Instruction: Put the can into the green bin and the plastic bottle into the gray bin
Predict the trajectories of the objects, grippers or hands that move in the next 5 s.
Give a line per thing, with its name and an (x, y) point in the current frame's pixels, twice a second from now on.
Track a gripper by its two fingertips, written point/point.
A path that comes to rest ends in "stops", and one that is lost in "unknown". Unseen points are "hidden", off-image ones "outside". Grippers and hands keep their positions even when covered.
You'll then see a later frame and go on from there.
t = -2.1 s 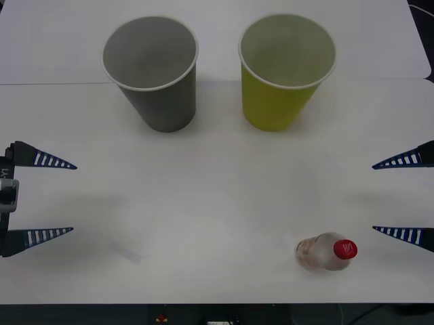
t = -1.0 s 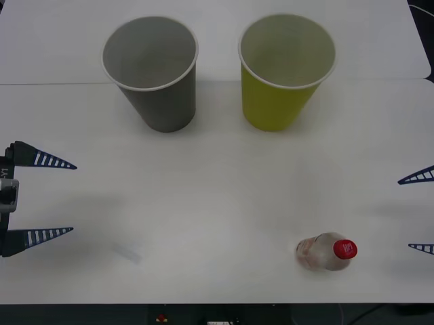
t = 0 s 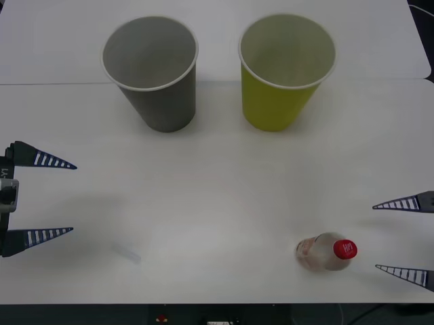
plastic bottle with red cap: (325, 252) (325, 252) (325, 252) (325, 252) (325, 251) (328, 245) (336, 232) (349, 210) (348, 183) (324, 144) (294, 96)
robot's right gripper: (379, 265)/(376, 211) (356, 272)/(355, 221) (331, 273)/(332, 223) (314, 275)/(316, 225) (310, 263)/(312, 237) (311, 254)/(311, 242) (320, 241)/(320, 229) (339, 223)/(339, 211) (331, 196)/(332, 185) (308, 160)/(312, 151) (278, 113)/(283, 106)

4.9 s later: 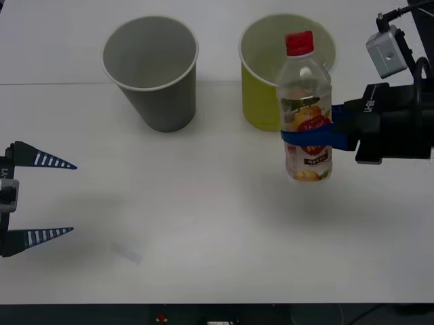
plastic bottle with red cap: (304, 111) (267, 60) (232, 26) (187, 8) (165, 9) (149, 15) (138, 28) (165, 81) stops
robot's right gripper: (288, 128)/(293, 121) (250, 74)/(255, 68) (213, 37)/(220, 30) outside (137, 3)/outside (124, 9)/(133, 3) (112, 15)/outside (117, 7)/outside outside (220, 22)/outside (279, 75)/(294, 28)

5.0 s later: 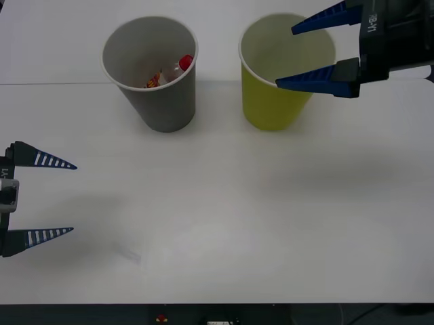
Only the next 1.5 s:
robot's right gripper: (279, 75)/(294, 28) (337, 133)/(338, 77) (364, 177)/(360, 117) (379, 217)/(372, 155)

